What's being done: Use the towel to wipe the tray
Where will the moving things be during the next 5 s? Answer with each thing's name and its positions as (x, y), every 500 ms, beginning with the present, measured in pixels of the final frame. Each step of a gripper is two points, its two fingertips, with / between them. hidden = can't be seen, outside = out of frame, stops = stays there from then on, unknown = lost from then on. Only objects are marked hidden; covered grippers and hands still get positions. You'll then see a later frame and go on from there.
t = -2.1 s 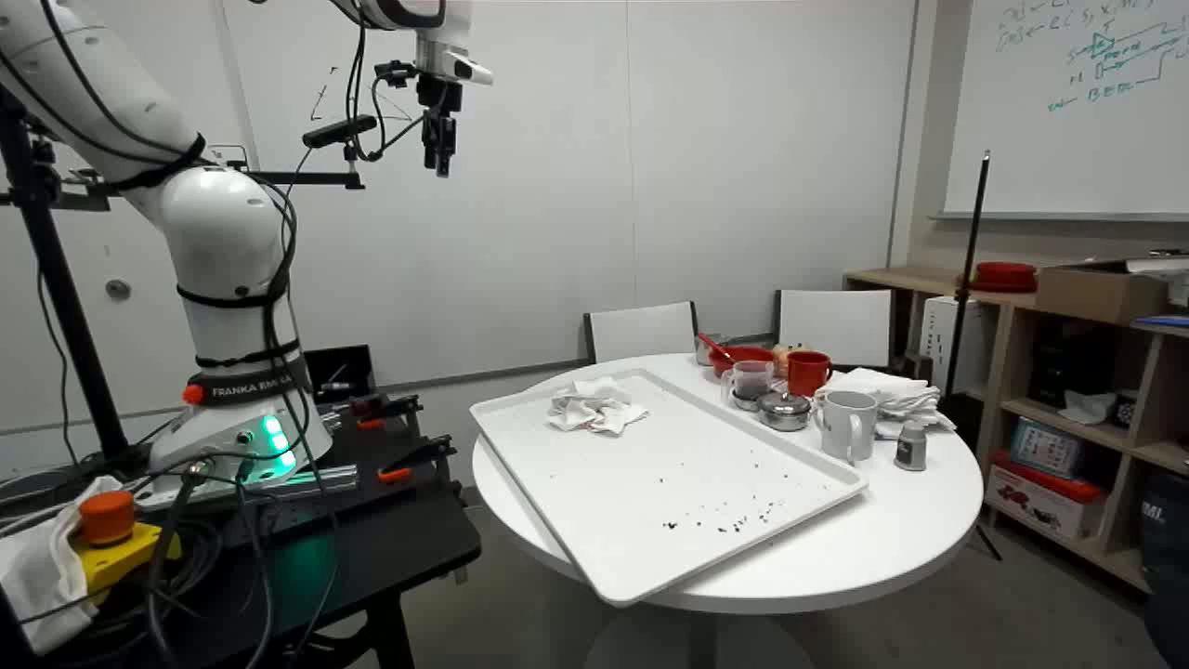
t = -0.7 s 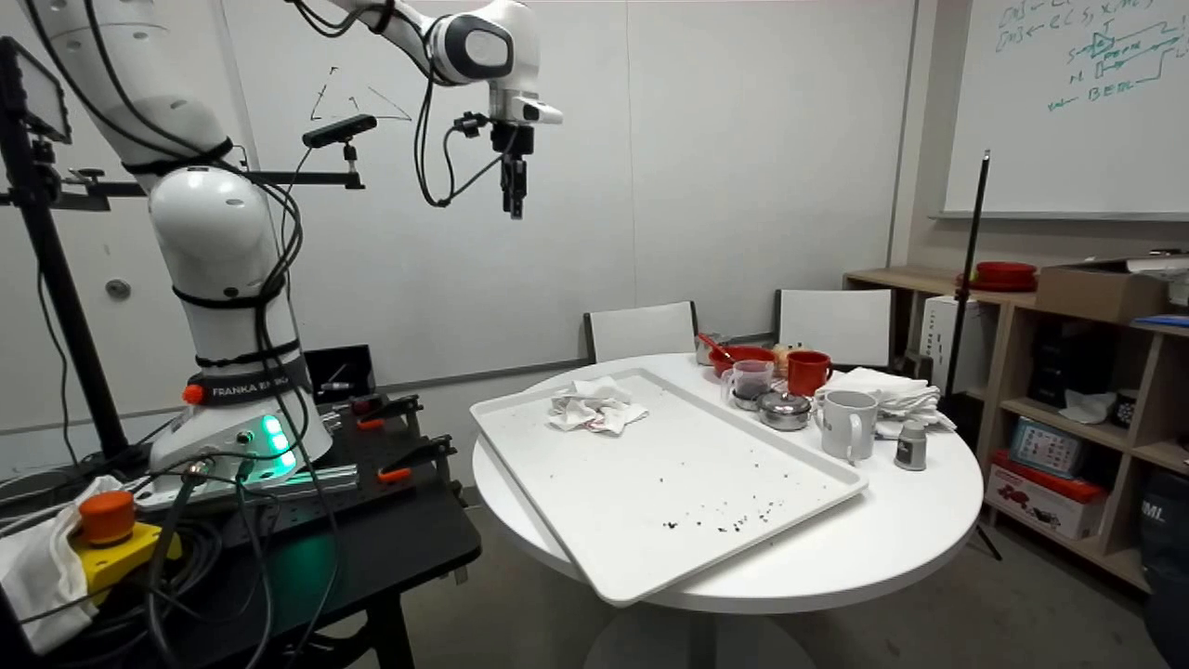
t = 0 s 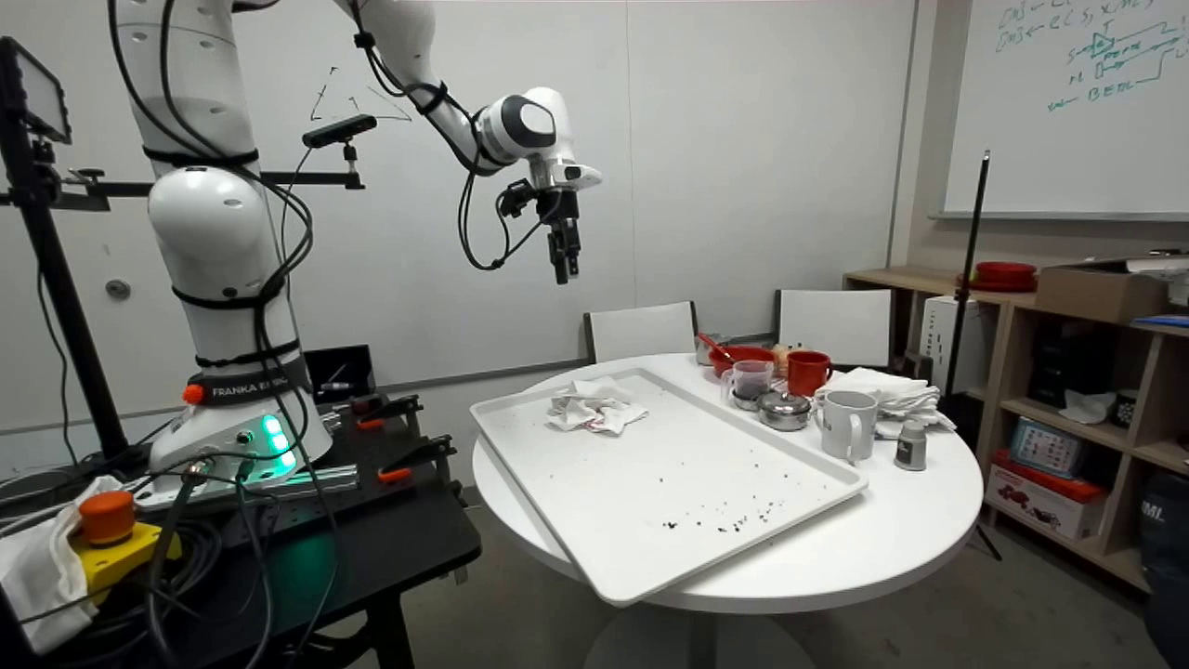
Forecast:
gripper: (575, 278)/(565, 283) (600, 296)/(587, 301) (591, 320)/(575, 311) (596, 334)/(582, 323) (601, 336)/(588, 326) (608, 356)/(595, 345) (611, 380)/(597, 368) (602, 408)/(589, 394) (601, 427)/(590, 414) (597, 435)/(590, 427) (597, 424)/(596, 424)

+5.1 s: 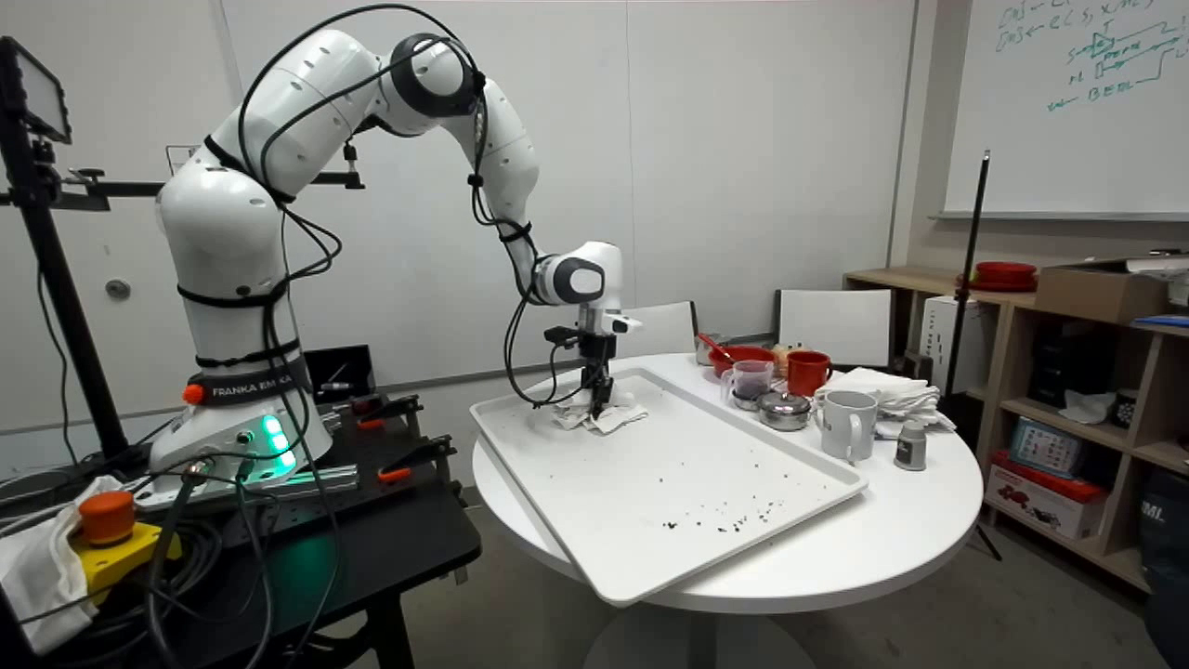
white towel with red stripes: (596, 409) (580, 409) (564, 409) (548, 412) (544, 422) (563, 439) (589, 458) (623, 477) (636, 478) (634, 453) (606, 405)
gripper: (597, 418)/(596, 418) (579, 402)/(578, 402) (556, 404)/(554, 403) (532, 411)/(530, 410) (528, 433)/(526, 432) (548, 449)/(547, 447) (574, 472)/(573, 469) (601, 493)/(601, 490) (626, 483)/(626, 480) (624, 423)/(624, 421) (595, 350)/(594, 348)

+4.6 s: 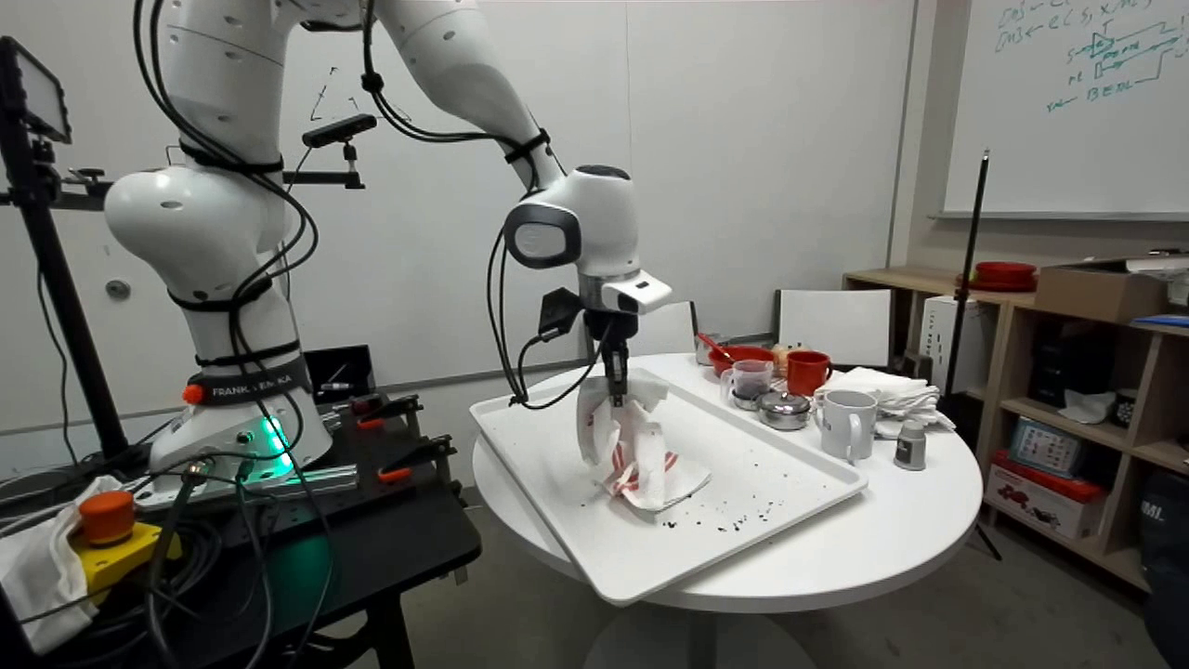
white towel with red stripes: (633, 448) (600, 395) (566, 342) (553, 364) (544, 398) (547, 393) (564, 379) (585, 383) (585, 392) (581, 402) (586, 406)
gripper: (620, 409)/(620, 407) (588, 334)/(587, 332) (561, 290)/(559, 289) (541, 322)/(539, 321) (542, 358)/(540, 358) (548, 355)/(545, 355) (561, 338)/(558, 338) (594, 344)/(591, 344) (605, 379)/(603, 379) (602, 405)/(599, 404) (611, 418)/(608, 417)

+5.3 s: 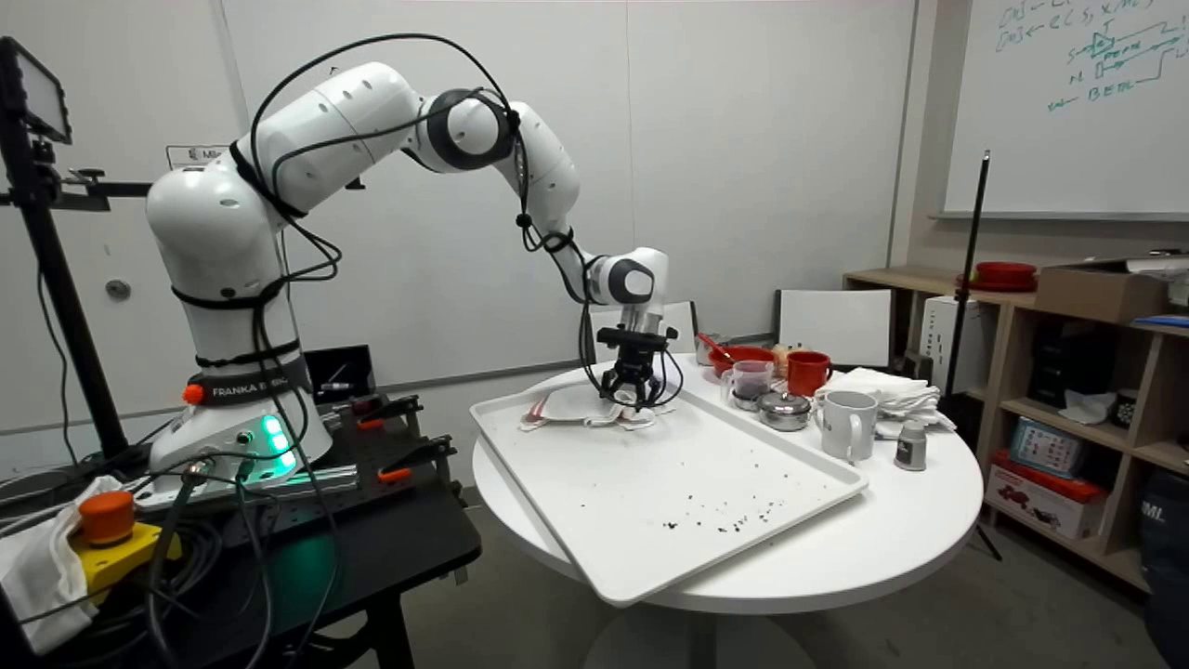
white towel with red stripes: (593, 407) (621, 421) (655, 439) (688, 454) (708, 442) (709, 413) (655, 384) (593, 355) (559, 327) (571, 315) (592, 324)
gripper: (628, 420)/(626, 420) (667, 435)/(664, 434) (706, 459)/(703, 457) (734, 461)/(732, 459) (739, 415)/(737, 414) (705, 376)/(703, 375) (642, 341)/(640, 341) (569, 309)/(567, 309) (545, 284)/(543, 283) (570, 275)/(568, 275) (591, 284)/(590, 284)

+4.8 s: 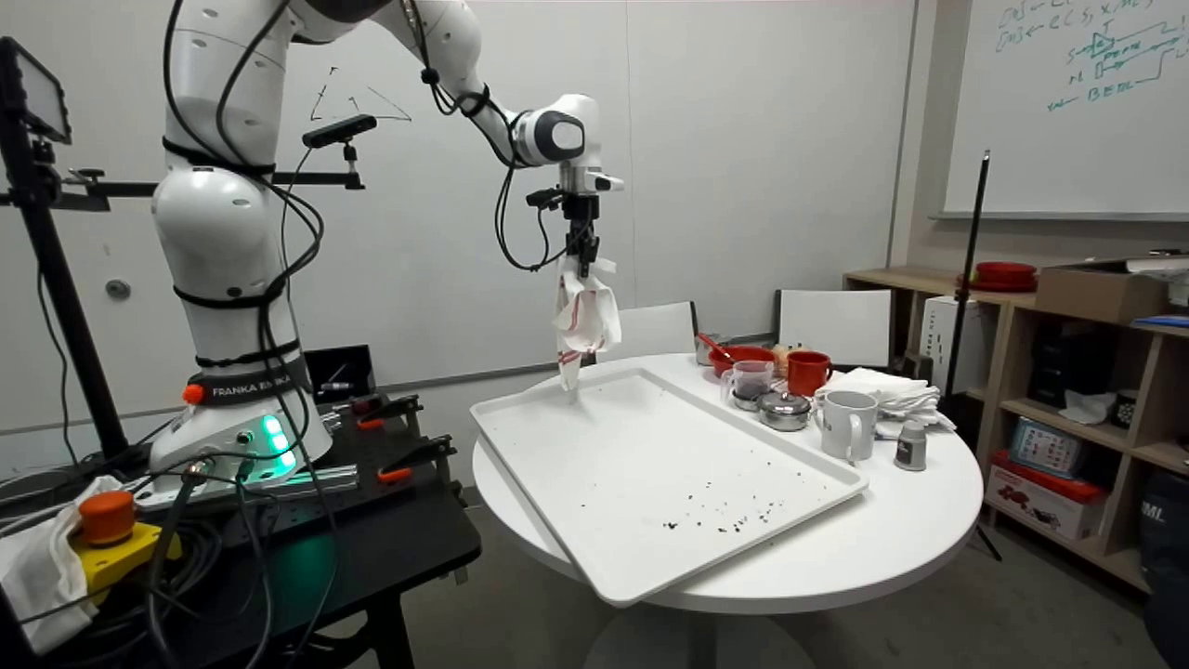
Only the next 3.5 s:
white towel with red stripes: (585, 320) (599, 331) (600, 340) (598, 356) (596, 385) stops
gripper: (585, 280)/(583, 280) (597, 290)/(596, 289) (596, 301)/(595, 300) (596, 311)/(594, 310) (596, 316)/(594, 315) (593, 327)/(592, 326) (585, 349)/(584, 348) (590, 363)/(581, 359)

